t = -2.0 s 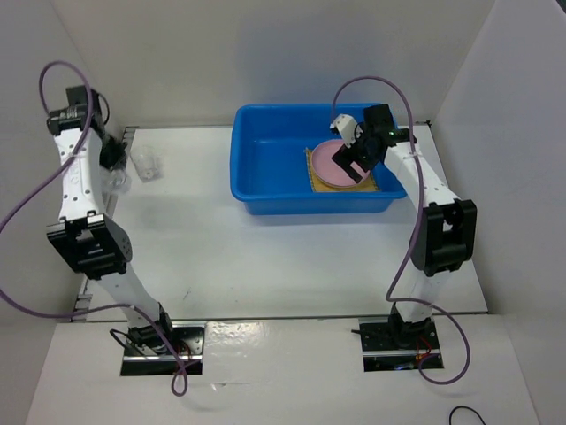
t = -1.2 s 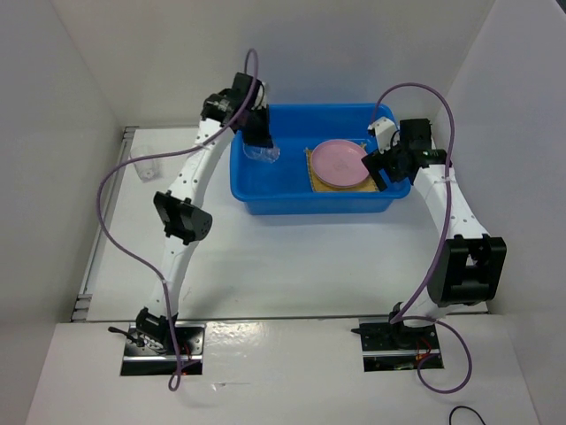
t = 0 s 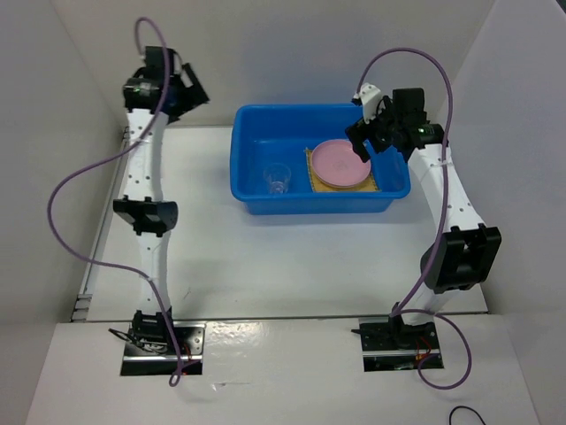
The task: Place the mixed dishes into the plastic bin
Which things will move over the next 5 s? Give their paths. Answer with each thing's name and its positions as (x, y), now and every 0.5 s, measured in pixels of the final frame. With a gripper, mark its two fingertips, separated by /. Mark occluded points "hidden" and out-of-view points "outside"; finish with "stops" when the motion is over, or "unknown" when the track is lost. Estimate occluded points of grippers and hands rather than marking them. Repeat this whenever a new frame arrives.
clear plastic cup: hidden (145, 164) (146, 163) (155, 160) (153, 165) (156, 171) (160, 176) (160, 177) (161, 178) (164, 185) (180, 205)
robot's left gripper: (182, 117)/(207, 102) (148, 149)/(168, 133) (129, 149)/(148, 132) (138, 159)/(156, 142) (145, 163)/(160, 150) (169, 161)/(170, 160) (162, 149)/(175, 140) (126, 143)/(142, 130) (146, 168)/(159, 157) (156, 180)/(165, 173) (172, 189)/(181, 184)
robot's right gripper: (354, 149)/(377, 130) (345, 170)/(365, 150) (347, 176)/(366, 156) (352, 180)/(371, 161) (354, 182)/(373, 163) (347, 179)/(365, 160) (302, 162)/(311, 145) (239, 140)/(241, 122) (231, 154)/(228, 141) (234, 156)/(233, 146) (238, 162)/(238, 152)

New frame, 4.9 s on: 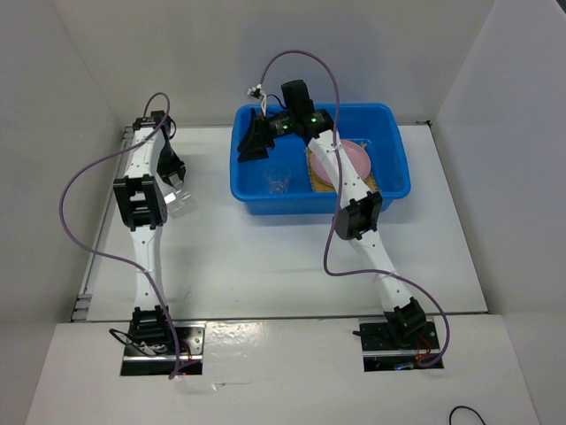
clear plastic cup: (180, 203) (184, 218) (185, 233) (191, 242) (199, 249) (202, 229) (203, 175) hidden (287, 141) stops
robot's left gripper: (172, 188)/(181, 183) (163, 206)/(175, 199) (151, 199)/(166, 188) (149, 230)/(164, 218) (169, 265)/(183, 254) (173, 265)/(187, 254) (155, 219)/(170, 206) (156, 215)/(171, 203) (156, 215)/(172, 203) (159, 216)/(175, 202) (158, 199)/(182, 182)
robot's right gripper: (237, 161)/(237, 151) (216, 209)/(216, 190) (210, 228)/(207, 209) (209, 249)/(205, 233) (209, 259)/(205, 245) (205, 249)/(205, 248) (222, 144)/(222, 142) (275, 131)/(276, 129) (281, 144)/(283, 142) (280, 147)/(284, 141) (294, 125)/(315, 108)

